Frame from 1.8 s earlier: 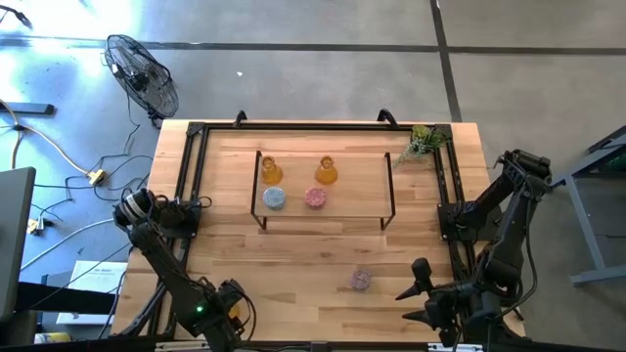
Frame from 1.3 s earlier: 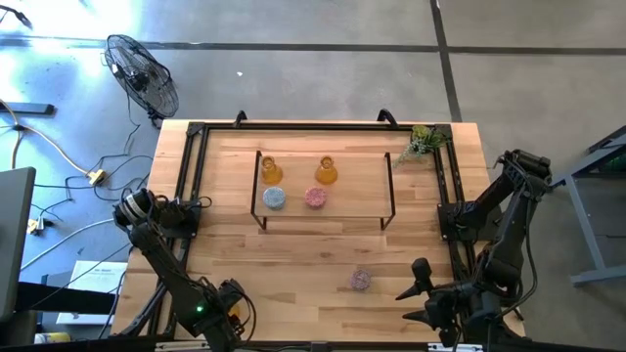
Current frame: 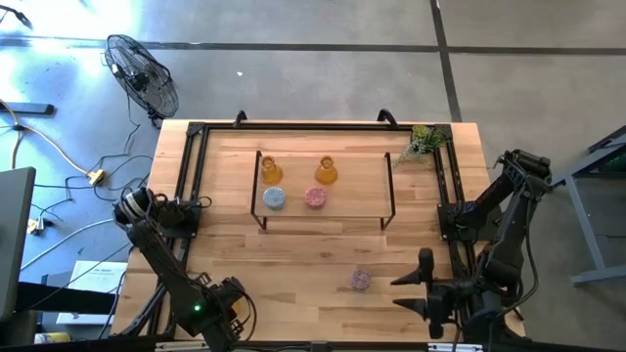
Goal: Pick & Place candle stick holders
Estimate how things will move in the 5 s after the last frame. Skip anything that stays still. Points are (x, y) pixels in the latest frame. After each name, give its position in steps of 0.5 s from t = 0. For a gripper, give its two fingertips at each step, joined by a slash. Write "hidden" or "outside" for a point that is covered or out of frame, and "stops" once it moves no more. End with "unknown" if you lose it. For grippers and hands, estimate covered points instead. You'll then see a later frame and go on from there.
amber glass candlestick holder: (233, 310) (253, 300) (266, 296) (281, 294) stops
robot's left gripper: (220, 301)/(227, 311) (234, 294)/(240, 304) (250, 291)/(255, 303) (268, 283)/(271, 295) (268, 281)/(272, 294) (268, 282)/(272, 294) (267, 283)/(270, 295) stops
robot's right gripper: (393, 301)/(390, 284) (371, 298)/(367, 282) (343, 310)/(337, 294) (331, 300)/(326, 285) (338, 316)/(330, 300) (338, 315)/(330, 299) (339, 318)/(331, 302) (340, 316)/(330, 295) stops

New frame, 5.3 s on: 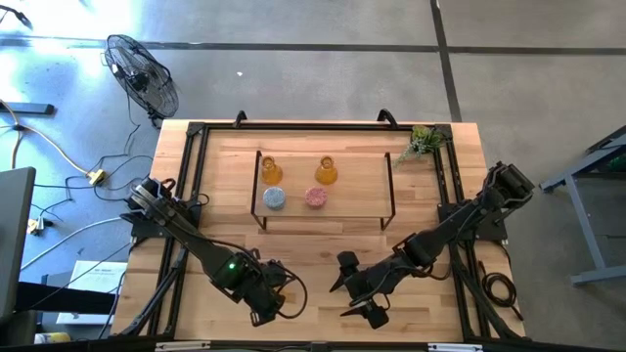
robot's left gripper: (265, 284)/(268, 296) (267, 284)/(270, 297) (267, 285)/(269, 297) (266, 285)/(269, 298) (267, 285)/(268, 298) (269, 283)/(270, 296) (275, 273)/(276, 286) (274, 275)/(275, 288) (272, 278)/(274, 290) (269, 283)/(270, 296) (266, 286)/(267, 299)

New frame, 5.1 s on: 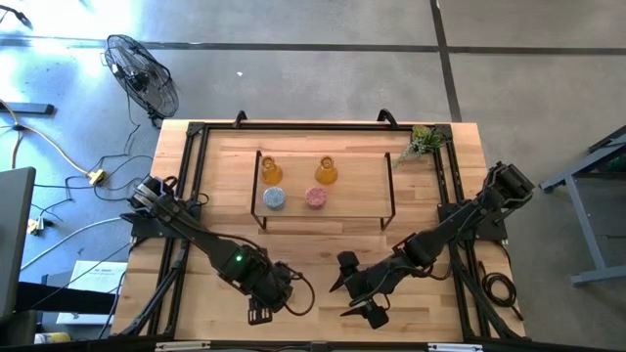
robot's left gripper: (266, 286)/(267, 299) (267, 288)/(268, 301) (268, 290)/(268, 302) (269, 290)/(269, 303) (274, 288)/(274, 301) (283, 285)/(281, 298) (288, 282)/(286, 295) (291, 283)/(289, 296) (298, 287)/(295, 300) stops
robot's right gripper: (340, 315)/(330, 293) (325, 306)/(318, 281) (321, 306)/(315, 282) (318, 291)/(316, 267) (304, 292)/(303, 270) (300, 295)/(297, 274) (289, 306)/(286, 284) (284, 308)/(280, 286) (282, 304)/(280, 288) (284, 306)/(282, 292) (284, 306)/(282, 293)

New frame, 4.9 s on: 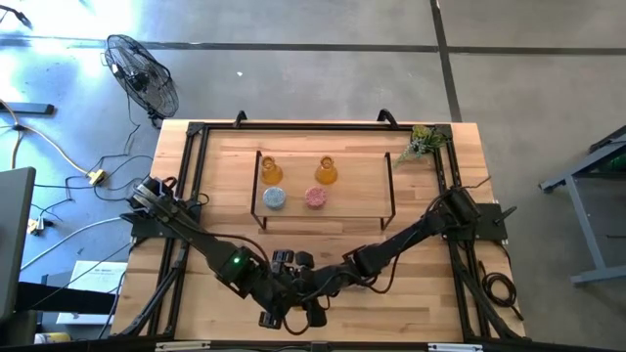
amber glass candlestick holder: (295, 303) (295, 305) (295, 305) (295, 305) (295, 305) (295, 304) (300, 304) (326, 305) (382, 258) (432, 183) (422, 181)
robot's left gripper: (298, 285)/(295, 299) (297, 289)/(295, 303) (298, 290)/(295, 305) (301, 285)/(300, 300) (302, 285)/(300, 300) (310, 270)/(309, 294) (296, 282)/(291, 311) (262, 301)/(259, 334) (263, 261)/(271, 291) (282, 249)/(293, 273) (301, 249)/(310, 274)
robot's right gripper: (285, 306)/(282, 293) (285, 308)/(282, 295) (285, 309)/(282, 297) (285, 310)/(282, 297) (284, 309)/(282, 296) (286, 308)/(284, 299) (287, 309)/(285, 300) (306, 311)/(304, 301) (373, 285)/(373, 271) (420, 181)/(425, 171) (415, 172)/(420, 164)

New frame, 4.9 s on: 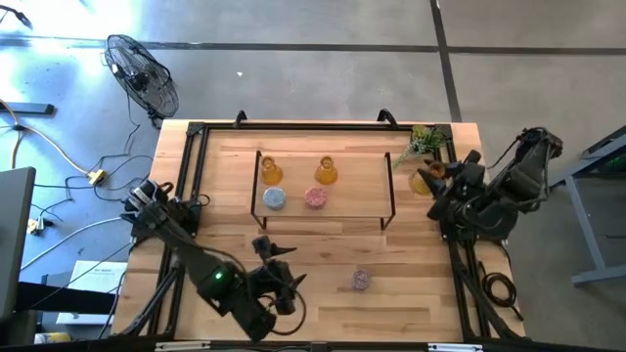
amber glass candlestick holder: (426, 179) (395, 189) (371, 175) (365, 169) (367, 173) stops
robot's left gripper: (296, 248)/(305, 272) (335, 260)/(338, 288) (346, 271)/(343, 301) (347, 273)/(345, 303) (347, 273)/(345, 304) (347, 275)/(345, 305) (347, 282)/(342, 312) (344, 282)/(339, 312) (336, 290)/(330, 320) (286, 283)/(284, 317) (251, 255)/(255, 286)
robot's right gripper: (417, 170)/(423, 163) (384, 183)/(387, 174) (352, 170)/(354, 162) (353, 160)/(356, 154) (356, 165)/(358, 158) (355, 173)/(357, 163) (354, 176)/(357, 161) (356, 170)/(360, 154) (381, 151)/(386, 134) (422, 169)/(416, 149) (428, 190)/(419, 166)

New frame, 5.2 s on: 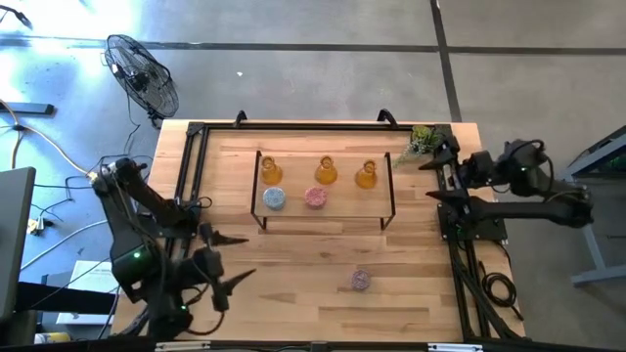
robot's left gripper: (249, 242)/(256, 271) (253, 235)/(259, 259) (272, 273)/(260, 296) (276, 261)/(264, 283) (278, 253)/(268, 276) (278, 251)/(270, 274) (278, 251)/(270, 274) (280, 237)/(277, 260) stops
robot's right gripper: (425, 194)/(417, 170) (420, 189)/(414, 164) (418, 183)/(413, 157) (413, 154)/(418, 130) (414, 161)/(415, 137) (420, 183)/(415, 155) (416, 187)/(413, 153) (385, 202)/(387, 174) (373, 238)/(377, 212) (368, 271)/(374, 246) (355, 286)/(362, 262)

